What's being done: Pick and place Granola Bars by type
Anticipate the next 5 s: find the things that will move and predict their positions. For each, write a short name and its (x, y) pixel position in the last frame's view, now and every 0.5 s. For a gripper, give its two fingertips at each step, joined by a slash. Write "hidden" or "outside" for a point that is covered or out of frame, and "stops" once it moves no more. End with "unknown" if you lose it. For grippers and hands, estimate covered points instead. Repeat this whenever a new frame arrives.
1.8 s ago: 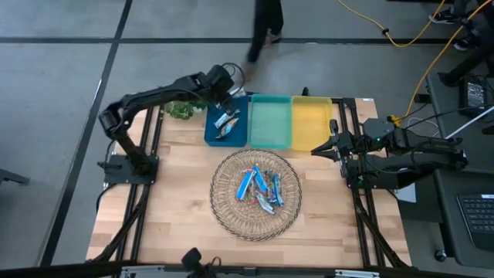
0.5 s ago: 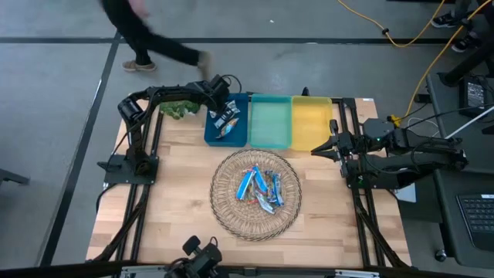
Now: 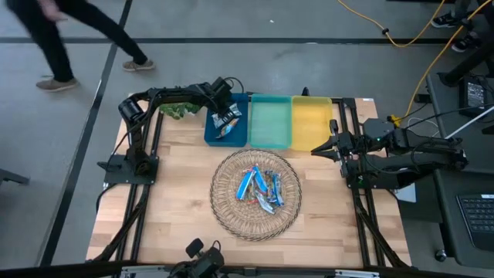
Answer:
robot's left gripper: (225, 110)/(228, 113) (229, 104)/(234, 108) (236, 100)/(240, 105) (238, 105)/(242, 112) (241, 137)/(240, 147) (243, 168)/(240, 177) (251, 185)/(252, 192) (252, 187)/(254, 193) (244, 178)/(251, 187) (243, 181)/(250, 191) (241, 180)/(246, 187)

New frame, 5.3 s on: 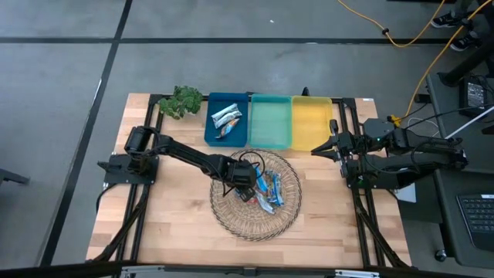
light blue granola bar: (244, 184) hidden hidden hidden (243, 121) (259, 117) (269, 116) (269, 127) (270, 130) (271, 133) (272, 134)
robot's left gripper: (242, 182)/(245, 185) (242, 183)/(244, 185) (243, 166)/(245, 168) (240, 144)/(241, 147) (245, 123)/(246, 126) (260, 117)/(261, 120) (269, 117)/(270, 119) (269, 127)/(270, 129) (267, 129)/(268, 131) (267, 129)/(269, 133) (274, 128)/(275, 132)

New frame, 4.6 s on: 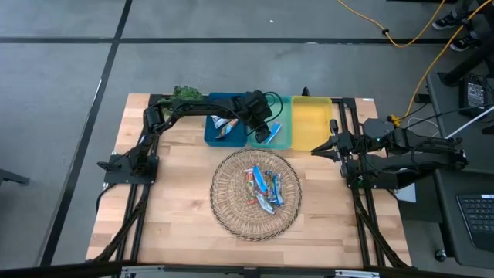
robot's left gripper: (269, 129)/(270, 133) (275, 128)/(276, 132) (268, 138)/(267, 143) (252, 160)/(252, 164) (246, 165)/(248, 169) (243, 166)/(246, 171) (245, 175)/(250, 180) (247, 176)/(255, 184) (247, 176)/(256, 185) (247, 177)/(256, 185) (249, 182)/(253, 185)

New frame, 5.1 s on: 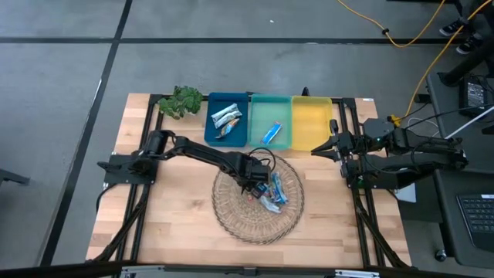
red-ended granola bar: (253, 184) (248, 168) (244, 154) (250, 141) (255, 129) (263, 125) (269, 122) (268, 122) (265, 124) (264, 127) (264, 130)
robot's left gripper: (247, 182)/(250, 185) (244, 168)/(247, 171) (242, 144)/(244, 147) (248, 137)/(249, 141) (259, 120)/(259, 124) (268, 118)/(269, 121) (277, 115)/(277, 118) (270, 119)/(271, 122) (265, 118)/(265, 121) (265, 122)/(265, 126) (265, 124)/(265, 127)

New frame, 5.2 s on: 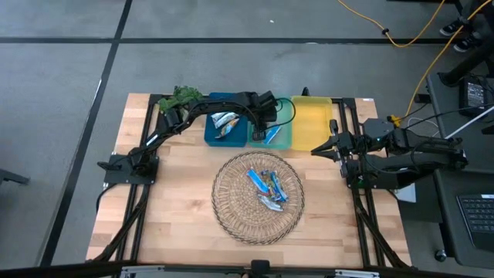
robot's left gripper: (265, 124)/(265, 128) (269, 123)/(270, 132) (268, 113)/(268, 124) (249, 108)/(249, 120) (209, 95)/(210, 108) (175, 109)/(176, 121) (180, 122)/(179, 132) (196, 147)/(195, 156) (196, 156)/(195, 163) (197, 156)/(196, 163) (197, 151)/(197, 159)

